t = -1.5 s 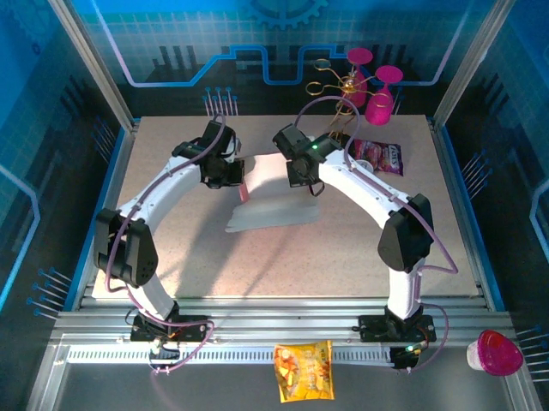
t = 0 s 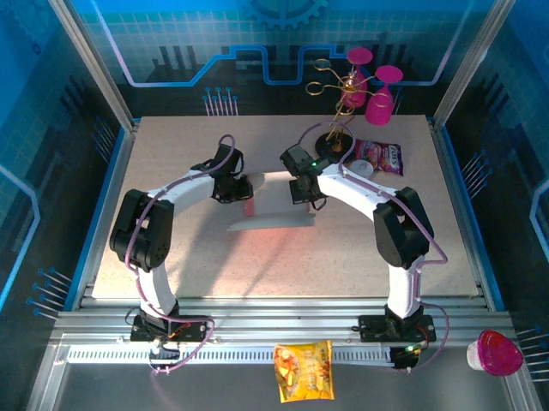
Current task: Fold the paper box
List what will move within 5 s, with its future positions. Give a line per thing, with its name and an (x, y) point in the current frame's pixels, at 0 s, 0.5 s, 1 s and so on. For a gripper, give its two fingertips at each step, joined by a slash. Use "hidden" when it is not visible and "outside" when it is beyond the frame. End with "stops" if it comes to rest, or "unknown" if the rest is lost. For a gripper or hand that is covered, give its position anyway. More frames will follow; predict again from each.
pink and white paper box: (275, 201) (274, 204) (273, 206) (271, 209) (268, 209) (266, 211) stops
robot's left gripper: (245, 196)/(250, 195) (246, 199)/(250, 198) (244, 200)/(245, 200) (239, 201)/(240, 201) (235, 202)/(236, 202) (234, 201)/(235, 201) (229, 205)/(237, 203) (236, 205)/(239, 204) (235, 204)/(236, 204) (226, 195)/(243, 193) (212, 175)/(225, 165)

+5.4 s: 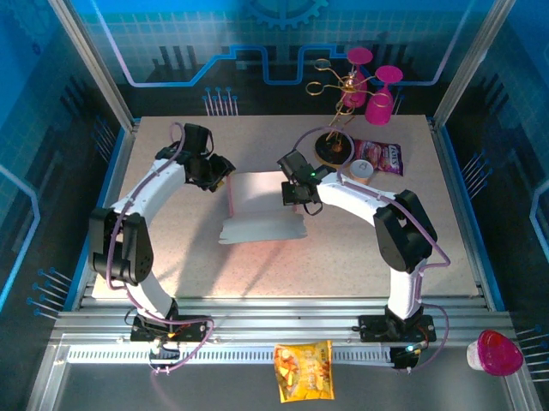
pink and white paper box: (262, 209) (264, 213) (266, 215) (266, 212) (277, 203) (287, 194) (280, 205) (281, 205) (280, 205) (278, 203) (278, 200)
robot's left gripper: (223, 182)/(232, 173) (228, 184)/(228, 184) (216, 182)/(224, 174) (226, 212)/(237, 208) (212, 208)/(227, 201) (202, 198)/(216, 184) (215, 198)/(232, 188) (215, 190)/(230, 179) (189, 207)/(201, 195) (197, 208)/(208, 198) (204, 208)/(214, 198)
robot's right gripper: (294, 195)/(295, 195) (295, 197)/(296, 197) (296, 199)/(296, 199) (295, 199)/(296, 199) (305, 198)/(306, 198) (305, 220)/(306, 221) (287, 223)/(294, 239) (279, 176)/(296, 189) (250, 203)/(264, 200) (257, 196)/(262, 195) (258, 190)/(259, 190)

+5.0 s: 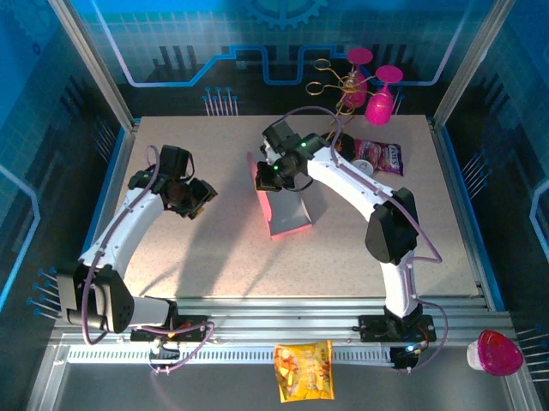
pink and white paper box: (278, 200) (276, 197) (270, 192) (267, 190) (267, 192) (269, 194) (270, 194) (269, 195) (261, 193) (250, 188) (250, 187)
robot's left gripper: (203, 209)/(213, 199) (211, 206)/(220, 196) (221, 188)/(225, 178) (229, 185)/(230, 174) (241, 190)/(243, 180) (244, 195)/(246, 184) (249, 195)/(250, 185) (250, 185)/(250, 185) (228, 175)/(228, 175) (233, 167)/(233, 167) (234, 168)/(234, 167)
robot's right gripper: (259, 190)/(260, 190) (258, 185)/(258, 186) (261, 173)/(261, 173) (258, 167)/(258, 168) (260, 169)/(260, 169) (260, 169)/(260, 170) (261, 169)/(261, 169) (264, 168)/(264, 169) (294, 153)/(304, 166) (293, 140)/(304, 148) (287, 138)/(297, 145)

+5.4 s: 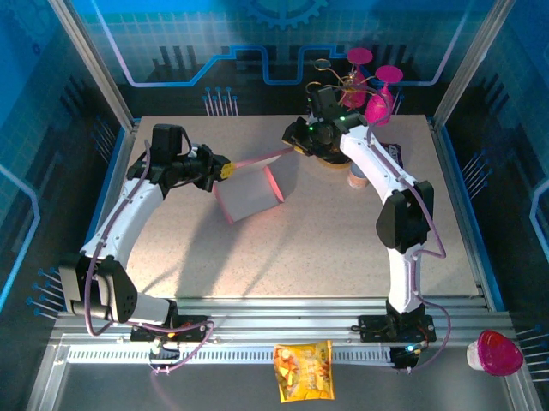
robot's right gripper: (285, 142)/(294, 148) (281, 144)/(289, 151) (298, 142)/(309, 146) (295, 161)/(308, 165) (293, 163)/(306, 167) (293, 158)/(307, 162) (297, 153)/(311, 157) (294, 168)/(308, 172) (302, 163)/(314, 172) (318, 145)/(324, 154) (293, 152)/(295, 164)

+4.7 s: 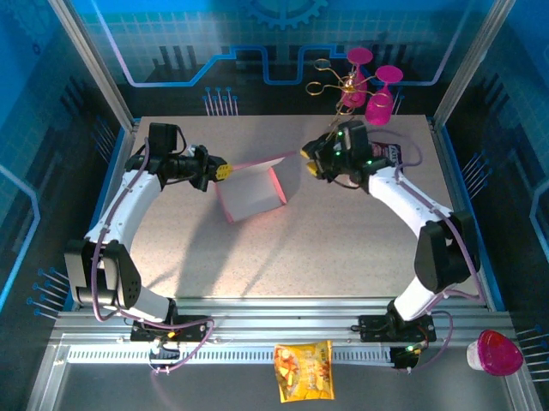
pink and white paper box: (252, 187) (254, 183) (253, 182) (253, 183) (255, 183) (264, 180) (259, 179) (255, 178) (252, 177) (242, 179) (235, 181)
robot's left gripper: (231, 170)/(231, 169) (231, 168)/(231, 168) (232, 168)/(232, 167) (232, 167)/(232, 167) (230, 175)/(233, 160) (229, 150)/(233, 141) (262, 174)/(266, 167) (255, 168)/(262, 156) (247, 177)/(248, 157) (243, 161)/(242, 148) (234, 158)/(234, 158)
robot's right gripper: (303, 153)/(308, 164) (295, 147)/(295, 158) (296, 140)/(296, 152) (294, 143)/(294, 152) (293, 145)/(293, 145) (293, 136)/(293, 136) (288, 137)/(288, 137) (283, 136)/(283, 136) (278, 136)/(278, 136) (271, 138)/(271, 139) (270, 146)/(268, 157)

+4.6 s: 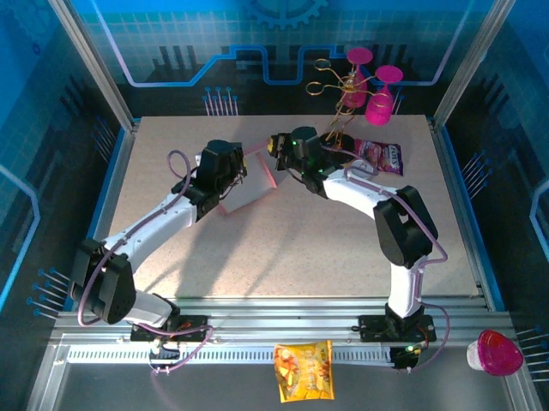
robot's left gripper: (242, 158)/(240, 148) (230, 159)/(229, 158) (233, 152)/(233, 152) (239, 154)/(239, 154) stops
robot's right gripper: (270, 141)/(270, 141) (275, 147)/(273, 162) (282, 112)/(288, 122) (269, 142)/(275, 150) (269, 143)/(275, 151) (267, 149)/(273, 157) (273, 134)/(279, 142) (273, 145)/(279, 152) (271, 148)/(276, 155) (267, 147)/(272, 154) (266, 148)/(268, 151)

